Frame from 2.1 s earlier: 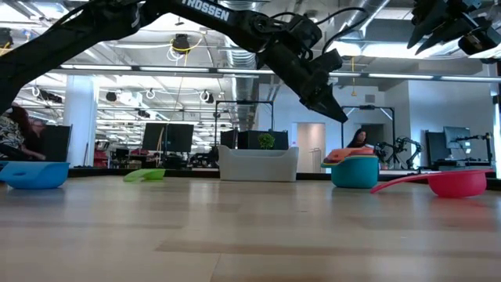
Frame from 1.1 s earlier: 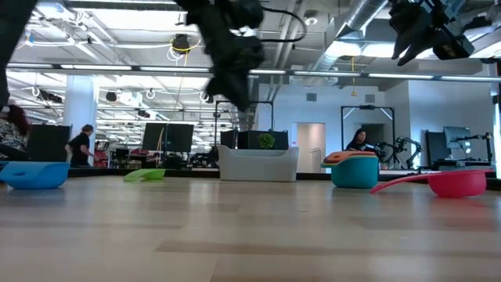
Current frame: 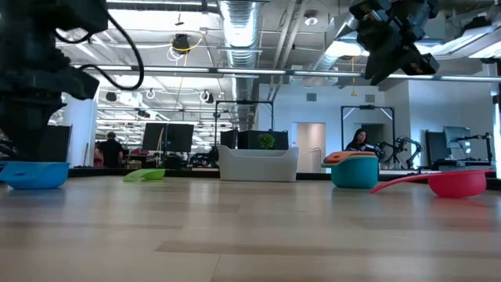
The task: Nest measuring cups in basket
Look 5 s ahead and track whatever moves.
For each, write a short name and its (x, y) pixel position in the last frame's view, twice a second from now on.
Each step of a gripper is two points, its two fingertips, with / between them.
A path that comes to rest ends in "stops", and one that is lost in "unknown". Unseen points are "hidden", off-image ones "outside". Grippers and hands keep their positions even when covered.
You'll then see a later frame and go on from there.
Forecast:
blue measuring cup: (33, 175) (51, 171) (132, 157) (229, 140) (326, 124) (332, 128) (338, 132) (344, 130) (345, 129) (350, 154) (351, 160)
robot's left gripper: (22, 151)/(27, 152) (42, 163)/(42, 163) (170, 136)/(170, 136) (269, 121)/(269, 121) (320, 119)/(320, 119) (334, 123)/(334, 123) (335, 126)/(335, 126) (339, 122)/(339, 122) (342, 120)/(342, 120) (341, 120)/(344, 119) (310, 121)/(313, 117)
robot's right gripper: (366, 78)/(373, 84) (362, 73)/(368, 80) (367, 57)/(373, 65) (407, 67)/(413, 75) (430, 63)/(438, 70) (434, 61)/(442, 68) (432, 60)/(441, 68) (428, 60)/(438, 67) (424, 60)/(437, 69) (419, 57)/(442, 71) (455, 132)/(475, 134)

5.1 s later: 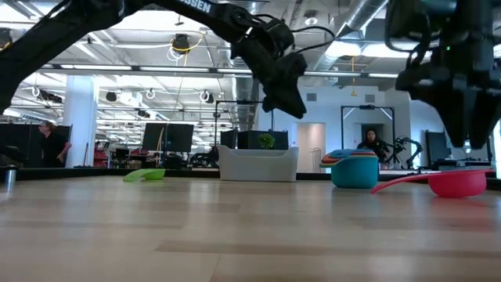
pink measuring cup: (448, 183) (448, 183) (446, 176) (437, 146) (367, 119) (358, 133) (353, 147) (352, 154) stops
lime green measuring cup: (146, 175) (146, 175) (146, 175) (146, 175) (146, 175) (146, 175) (146, 175) (146, 175) (146, 175) (146, 175) (181, 156)
robot's left gripper: (304, 116)/(307, 113) (279, 93)/(281, 89) (245, 104)/(248, 101) (224, 97)/(225, 95) (218, 99)/(219, 97) (198, 111)/(200, 109) (179, 129)/(181, 128) (171, 133)/(175, 132) (149, 160)/(154, 159) (147, 170)/(150, 170) (163, 161)/(163, 161)
robot's right gripper: (459, 147)/(479, 148) (449, 164)/(462, 167) (464, 178)/(474, 179) (451, 143)/(451, 143) (368, 116)/(367, 116) (354, 131)/(353, 131) (353, 142)/(349, 143) (341, 129)/(336, 131) (324, 96)/(326, 102) (323, 95)/(326, 101) (328, 84)/(333, 90)

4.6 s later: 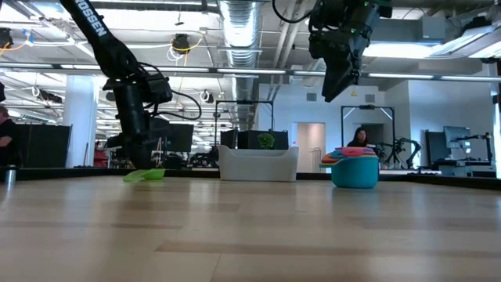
lime green measuring cup: (146, 175) (194, 149) (291, 110) (313, 119) (325, 134) (337, 148) (338, 150) (341, 150) (345, 150) stops
robot's left gripper: (145, 171)/(148, 171) (189, 146)/(189, 146) (285, 106)/(285, 106) (333, 115)/(333, 115) (336, 129)/(337, 128) (339, 126)/(343, 123) (296, 151)/(299, 150) (316, 152)/(319, 151) (322, 145)/(325, 143) (291, 97)/(293, 96) (271, 76)/(273, 74)
robot's right gripper: (323, 95)/(326, 101) (339, 70)/(344, 76) (409, 54)/(415, 58) (427, 43)/(433, 47) (432, 36)/(439, 40) (430, 36)/(437, 40) (404, 68)/(411, 71) (402, 81)/(411, 85) (397, 82)/(406, 86) (398, 88)/(415, 100) (390, 69)/(408, 88)

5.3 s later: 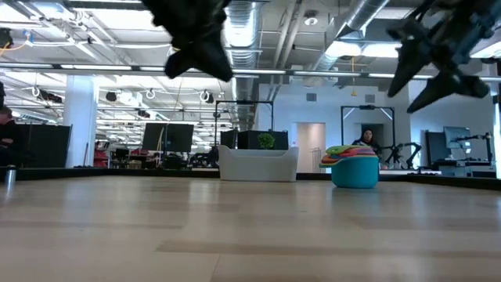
blue measuring cup: (351, 160) (351, 160) (351, 160) (343, 160) (338, 151) (335, 135) (297, 112) (259, 126) (255, 144) hidden hidden
pink measuring cup: (352, 155) (352, 155) (352, 155) (344, 155) (339, 146) (336, 131) (298, 108) (259, 123) (254, 140) (259, 154) (261, 159)
lime green measuring cup: (345, 150) (345, 150) (345, 150) (339, 150) (335, 140) (334, 124) (296, 102) (256, 118) (251, 136) (256, 150) (258, 155)
teal measuring cup: (353, 172) (353, 172) (353, 172) (345, 172) (339, 163) (335, 148) (298, 122) (262, 135) (257, 153) hidden hidden
orange measuring cup: (351, 163) (351, 163) (351, 163) (343, 163) (338, 154) (334, 139) (297, 115) (259, 129) (255, 147) hidden hidden
robot's left gripper: (232, 79)/(233, 77) (192, 95)/(199, 89) (191, 103)/(198, 99) (187, 108)/(193, 104) (186, 109)/(193, 104) (185, 110)/(192, 106) (185, 109)/(192, 105) (177, 111)/(183, 108) (168, 114)/(174, 112) (166, 114)/(172, 112) (173, 68)/(175, 63)
robot's right gripper: (387, 95)/(407, 111) (362, 124)/(394, 147) (346, 153)/(375, 172) (349, 162)/(370, 175) (354, 165)/(366, 173) (347, 142)/(356, 149) (310, 105)/(317, 112) (269, 123)/(276, 129) (270, 144)/(277, 148) (267, 142)/(283, 151) (263, 65)/(275, 75)

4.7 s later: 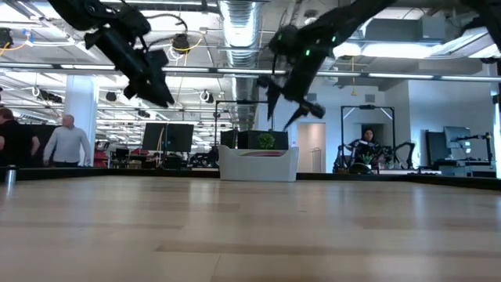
robot's left gripper: (168, 106)/(174, 102) (176, 43)/(176, 42) (164, 34)/(164, 34) (153, 62)/(153, 62) (144, 79)/(144, 79) (141, 76)/(141, 75) (139, 77)/(139, 77) (133, 51)/(133, 51) (133, 52)/(133, 52) (129, 57)/(129, 57) (130, 70)/(130, 70)
robot's right gripper: (267, 120)/(283, 129) (261, 22)/(265, 31) outside (347, 9)/(347, 9) (366, 31)/(366, 31) (379, 42)/(379, 42) (387, 50)/(387, 50) (407, 39)/(407, 40) (412, 43)/(412, 43) (420, 39)/(420, 39) (420, 42)/(419, 42)

